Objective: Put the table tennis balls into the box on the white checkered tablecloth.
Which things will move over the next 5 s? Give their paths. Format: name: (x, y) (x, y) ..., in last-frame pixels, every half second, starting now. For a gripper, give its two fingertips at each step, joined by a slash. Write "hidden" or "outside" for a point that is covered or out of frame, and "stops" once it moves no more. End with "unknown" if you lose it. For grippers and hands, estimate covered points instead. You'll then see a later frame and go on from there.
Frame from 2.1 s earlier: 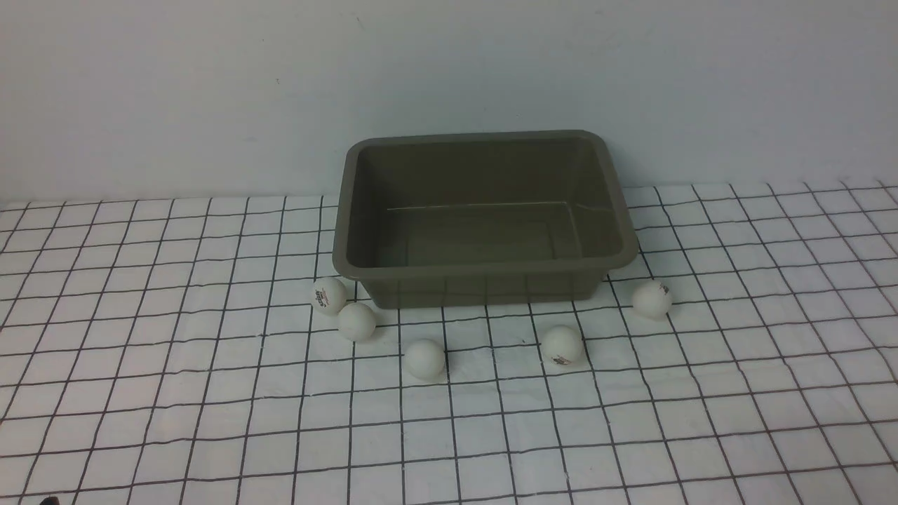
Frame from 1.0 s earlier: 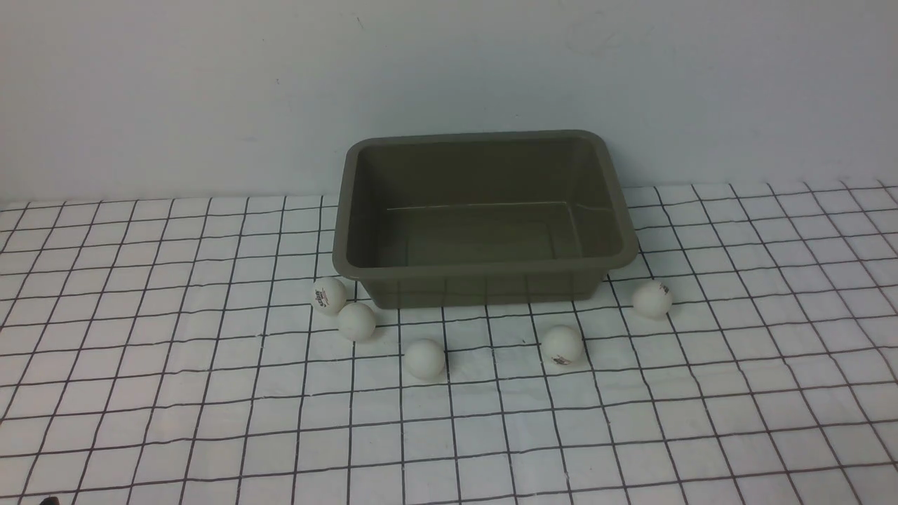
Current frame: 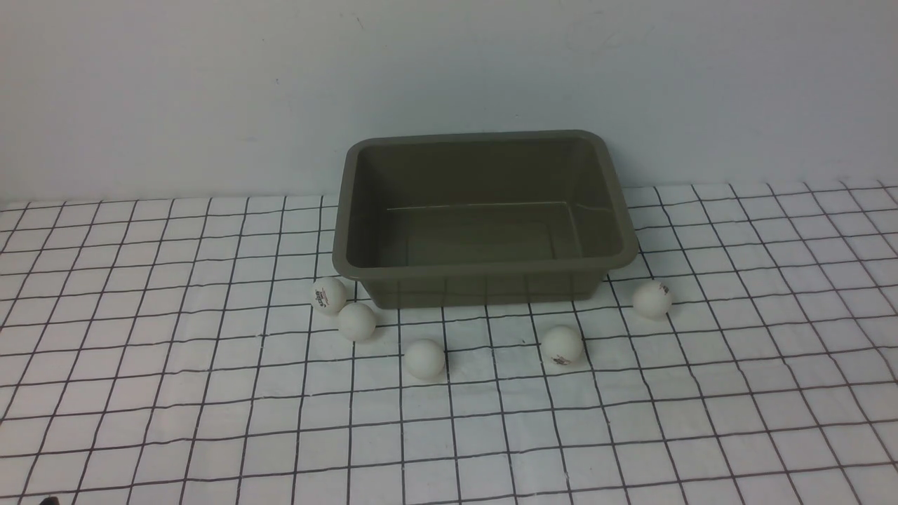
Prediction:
white table tennis ball: (652, 299) (652, 299) (652, 299) (652, 299) (652, 299) (652, 299) (652, 299) (652, 299) hidden (540, 213) (530, 220)
robot's left gripper: outside outside/(35, 460) outside outside/(55, 400) outside/(68, 426) outside/(65, 419) outside/(75, 441) outside/(77, 443) outside/(79, 448) stops
robot's right gripper: outside outside outside (846, 447)/outside (759, 263)/(800, 241) (670, 295)/(702, 276) (651, 283)/(683, 264) (635, 308)/(664, 294) (639, 220)/(666, 209) (539, 208)/(566, 191) (625, 171)/(664, 145)

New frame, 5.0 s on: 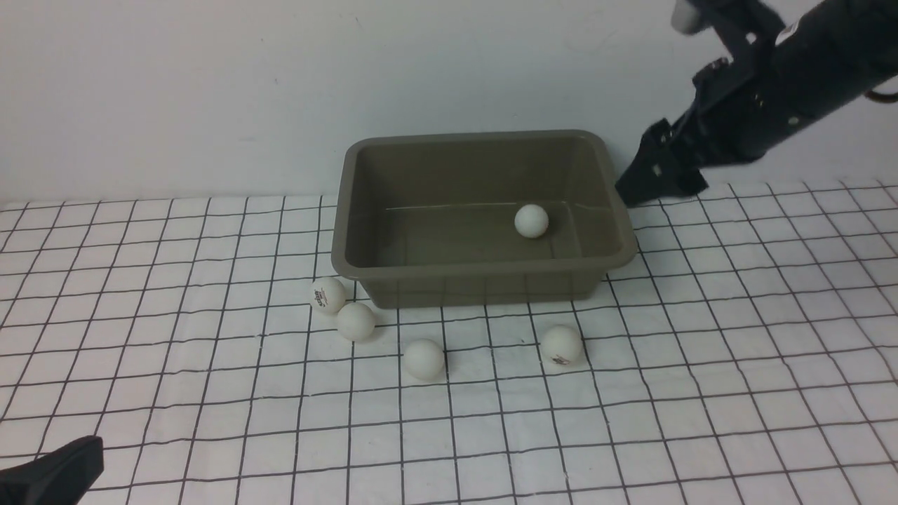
white table tennis ball: (530, 220) (497, 205) (485, 206) (497, 208) (504, 206) stops
white table tennis ball: (561, 346) (561, 346) hidden (480, 317) stops
robot's left gripper: outside/(82, 453) outside/(82, 453) outside/(85, 461) outside/(85, 461) outside/(85, 461) (9, 439)/(98, 458) (97, 325)/(168, 350) (196, 230)/(241, 250) (249, 233)/(278, 255) (288, 266)/(317, 285) (311, 277)/(339, 294)
robot's right gripper: (625, 171)/(664, 145) (543, 335)/(591, 315) (528, 365)/(574, 350) (534, 353)/(581, 338) (594, 276)/(647, 252) (737, 186)/(811, 156) (733, 219)/(787, 176) (741, 239)/(793, 194) (738, 230)/(790, 185) (736, 224)/(790, 182) (733, 224)/(788, 184)

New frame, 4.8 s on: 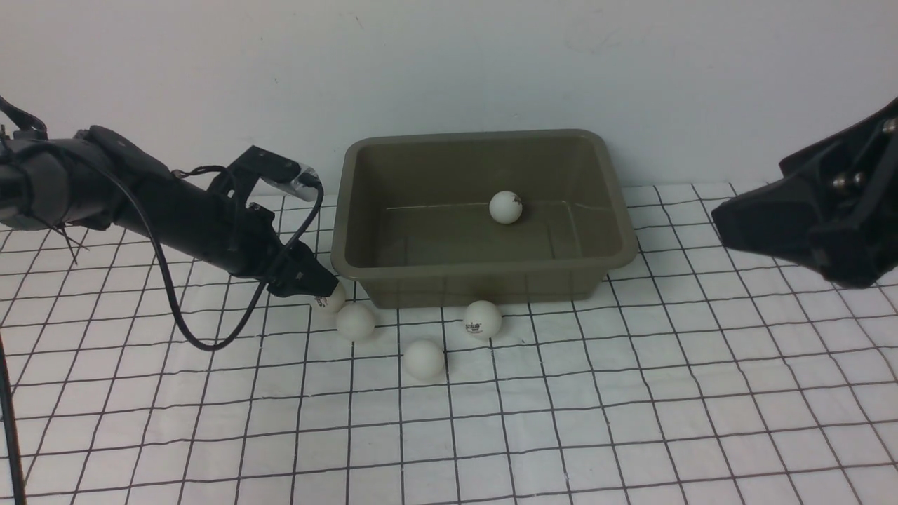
white table tennis ball: (505, 208) (505, 208) (505, 208) (505, 208) (506, 208) (506, 208) (509, 207) (513, 206) (524, 206) stops
white table tennis ball: (483, 320) (483, 320) (483, 320) (483, 320) (483, 320) (483, 320) (489, 318) (496, 317) stops
white table tennis ball: (328, 296) hidden hidden (386, 203) hidden hidden hidden hidden hidden hidden hidden
white table tennis ball: (356, 321) (356, 321) (356, 321) (356, 321) (356, 321) (356, 321) (363, 321) (376, 322) (403, 325) (412, 324) (413, 324)
white table tennis ball: (424, 361) (424, 361) (424, 361) (424, 361) (424, 361) (424, 361) (428, 359) (434, 358) (442, 358) stops
olive plastic box: (484, 219) (484, 219) (484, 219) (484, 219) (484, 219) (484, 219) (490, 218) (496, 218) stops
robot's left gripper: (299, 267)/(328, 284) (320, 278)/(344, 293) (297, 209)/(320, 216) (390, 202)/(413, 223) (248, 215)/(280, 228) (244, 307)/(276, 317) (318, 281)/(351, 294) (358, 344)/(386, 362) (362, 345)/(390, 363) (344, 322)/(374, 342) (337, 318)/(369, 336)
robot's right gripper: (735, 223)/(789, 183) (728, 225)/(783, 186) (719, 231)/(772, 194) (722, 258)/(774, 219) (725, 267)/(775, 228) (725, 268)/(775, 227) (716, 275)/(764, 236) (708, 290)/(752, 244) (718, 290)/(761, 242) (715, 280)/(758, 232) (715, 279)/(758, 231)

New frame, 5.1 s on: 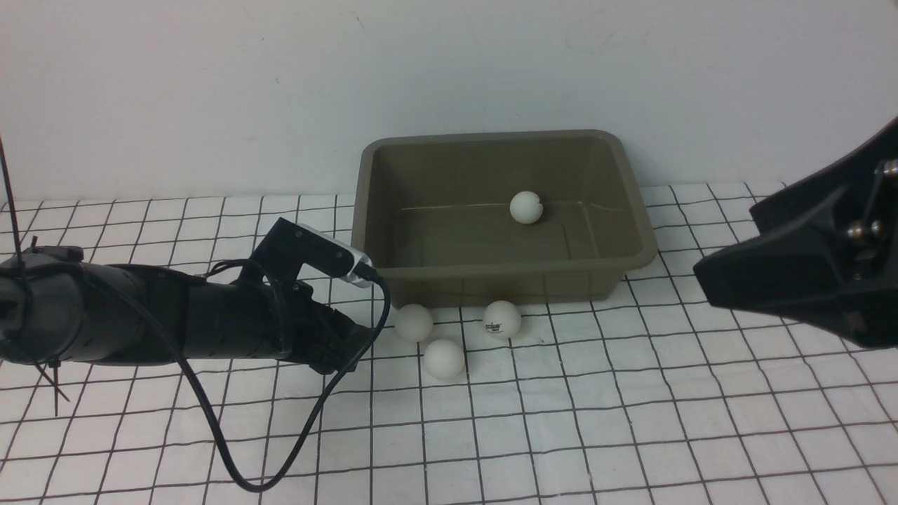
white table tennis ball: (413, 324) (412, 324) (411, 324) (411, 324) (411, 324) (411, 324) (411, 324) (411, 324) (411, 324) (411, 324) (460, 288)
robot's left gripper: (337, 318)/(369, 336) (347, 316)/(378, 334) (351, 282)/(383, 301) (363, 284)/(401, 304) (370, 347)/(406, 365) (285, 360)/(327, 378) (352, 303)/(391, 316) (386, 316)/(423, 328) (398, 316)/(435, 324) (404, 325)/(428, 329) (442, 300)/(465, 308)
robot's right gripper: (715, 279)/(758, 231) (714, 275)/(758, 227) (709, 255)/(754, 208) (709, 254)/(754, 208) (709, 254)/(754, 207) (703, 237)/(749, 192) (699, 220)/(747, 176) (699, 221)/(747, 177) (700, 226)/(747, 182) stops

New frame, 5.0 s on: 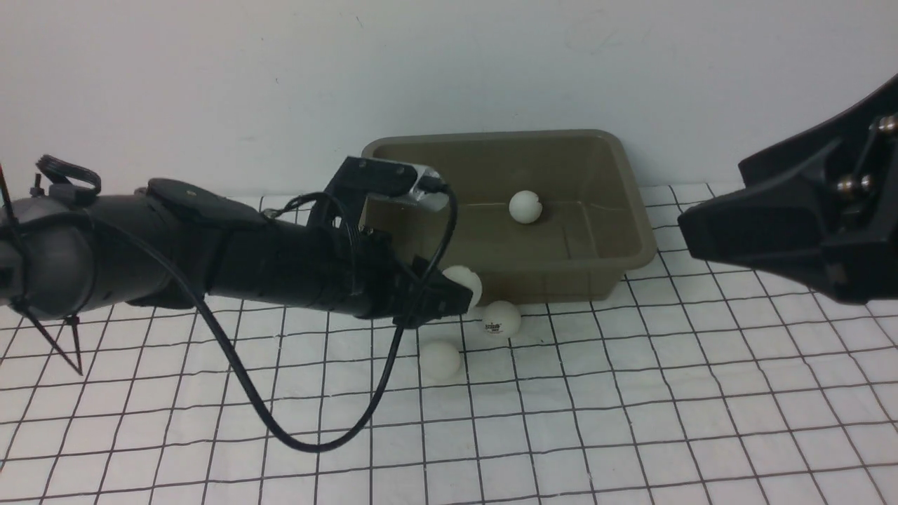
white table tennis ball: (460, 288) (448, 208) (450, 276) hidden hidden hidden hidden (452, 276) hidden hidden hidden
robot's left gripper: (442, 300)/(465, 308) (435, 196)/(459, 211) (398, 184)/(433, 205) (395, 365)/(432, 382) (422, 349)/(463, 368) (428, 344)/(461, 357) (433, 348)/(458, 359) (459, 277)/(459, 277) (436, 342)/(464, 361) (449, 352)/(487, 377) (455, 353)/(483, 371)
robot's right gripper: (698, 230)/(745, 186) (696, 246)/(740, 199) (697, 254)/(740, 206) (698, 255)/(740, 205) (699, 259)/(740, 208) (699, 260)/(740, 208) (693, 261)/(733, 209) (693, 262)/(733, 209) (693, 262)/(733, 209) (687, 263)/(726, 210) (687, 264)/(726, 212)

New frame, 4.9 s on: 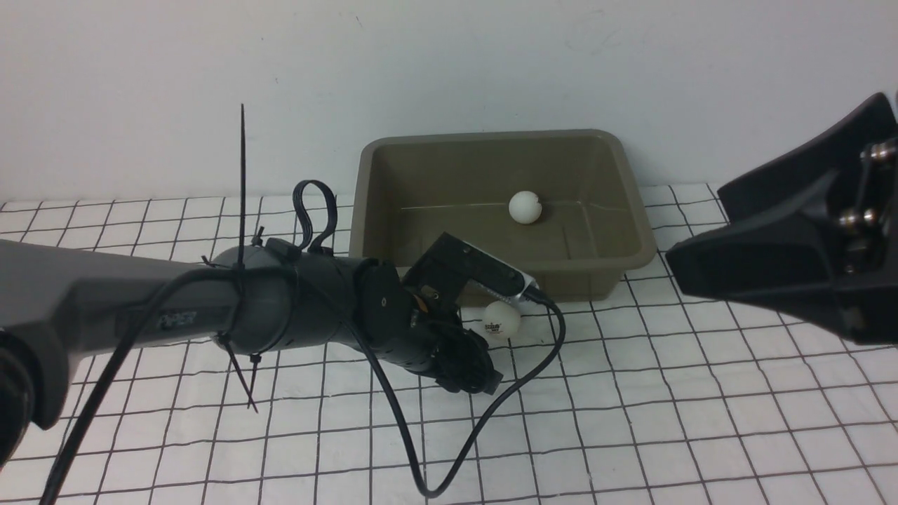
white table tennis ball: (525, 206) (525, 206) (525, 206) (535, 206) (546, 201) stops
white table tennis ball: hidden hidden (470, 274) (516, 273) hidden (535, 272) (519, 273) (496, 274) (476, 274) (460, 275) hidden
white table tennis ball: hidden hidden (441, 205) (500, 204) (514, 208) stops
robot's left gripper: (455, 353)/(483, 371) (460, 276)/(491, 296) (412, 194)/(450, 222) (427, 290)/(468, 315) (489, 392)/(534, 408) (430, 356)/(471, 379) (343, 387)/(391, 402) (395, 351)/(437, 360) (443, 362)/(490, 385) (481, 332)/(526, 356) (499, 322)/(543, 345)
robot's right gripper: (687, 264)/(726, 212) (687, 265)/(726, 212) (690, 276)/(728, 223) (691, 282)/(727, 226) (681, 274)/(718, 220) (678, 263)/(715, 208) (674, 247)/(712, 192) (658, 238)/(695, 185) (657, 238)/(694, 186) (660, 251)/(696, 197) (664, 267)/(698, 211)

